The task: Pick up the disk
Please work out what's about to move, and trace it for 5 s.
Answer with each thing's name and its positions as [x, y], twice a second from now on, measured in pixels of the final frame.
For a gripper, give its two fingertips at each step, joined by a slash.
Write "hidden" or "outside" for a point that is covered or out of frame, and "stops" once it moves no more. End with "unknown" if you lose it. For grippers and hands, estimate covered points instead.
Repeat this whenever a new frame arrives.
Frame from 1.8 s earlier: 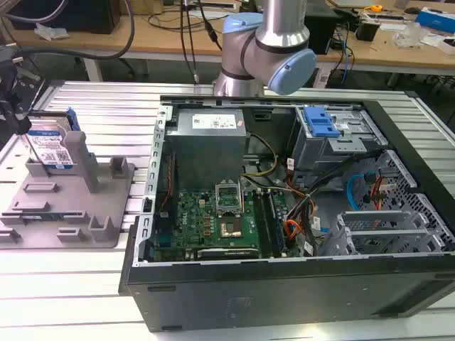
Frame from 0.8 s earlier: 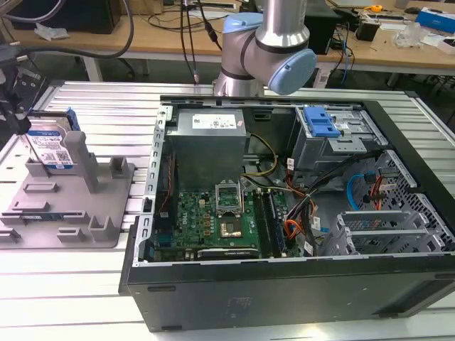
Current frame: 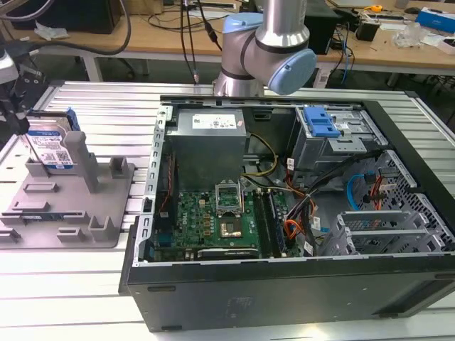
black robot gripper: [23, 133]/[0, 132] [27, 131]/[2, 134] [31, 130]/[3, 135] [35, 128]/[5, 137] [36, 128]/[6, 138] [34, 127]/[7, 139] [33, 127]/[8, 140] [32, 126]/[9, 141] [31, 126]/[10, 142] [29, 126]/[12, 143] [29, 126]/[13, 144]

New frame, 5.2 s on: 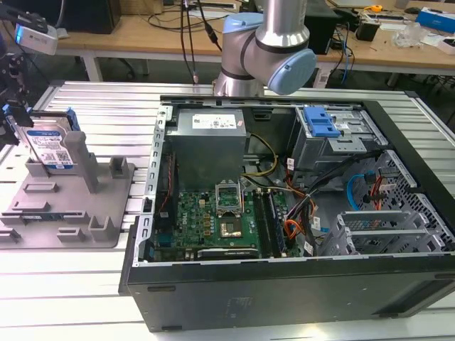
black robot gripper: [28, 126]/[14, 144] [31, 120]/[17, 136] [36, 106]/[23, 121] [32, 98]/[19, 113] [22, 94]/[10, 111] [21, 94]/[9, 111] [21, 95]/[9, 111] [21, 96]/[10, 113] [24, 100]/[14, 116] [25, 102]/[15, 118] [27, 104]/[17, 120]

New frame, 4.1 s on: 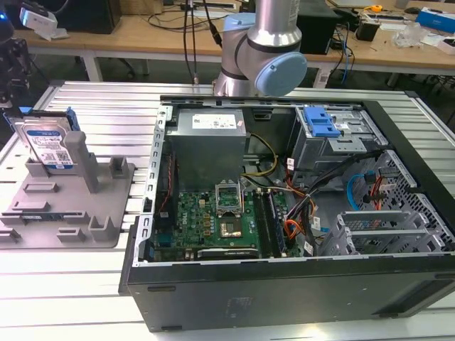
black robot gripper: [24, 100]/[14, 117] [26, 102]/[16, 119] [27, 104]/[17, 121] [28, 107]/[19, 123] [30, 109]/[21, 125] [30, 110]/[21, 127] [31, 112]/[22, 128] [32, 114]/[22, 130] [32, 115]/[23, 132] [31, 119]/[24, 132] [29, 124]/[26, 132]

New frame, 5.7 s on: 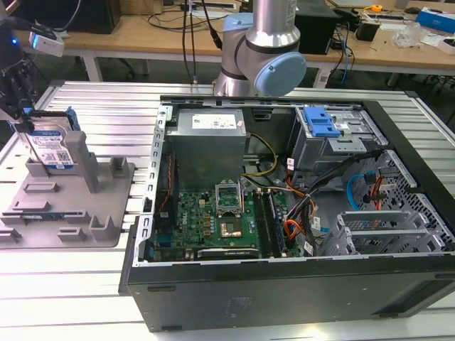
hard disk in blue caddy: [52, 142] [51, 140] [50, 138] [49, 136] [46, 130] [41, 119] [37, 108] [30, 93] [22, 78] [15, 62] [9, 50]
black robot gripper: [29, 124]/[26, 132] [28, 122]/[25, 130] [26, 120]/[23, 127] [24, 118]/[22, 125] [21, 111]/[18, 118] [14, 99]/[11, 105] [7, 86]/[4, 92] [4, 69]/[2, 75] [3, 51]/[1, 57] [1, 33]/[0, 39] [0, 19]/[0, 25]

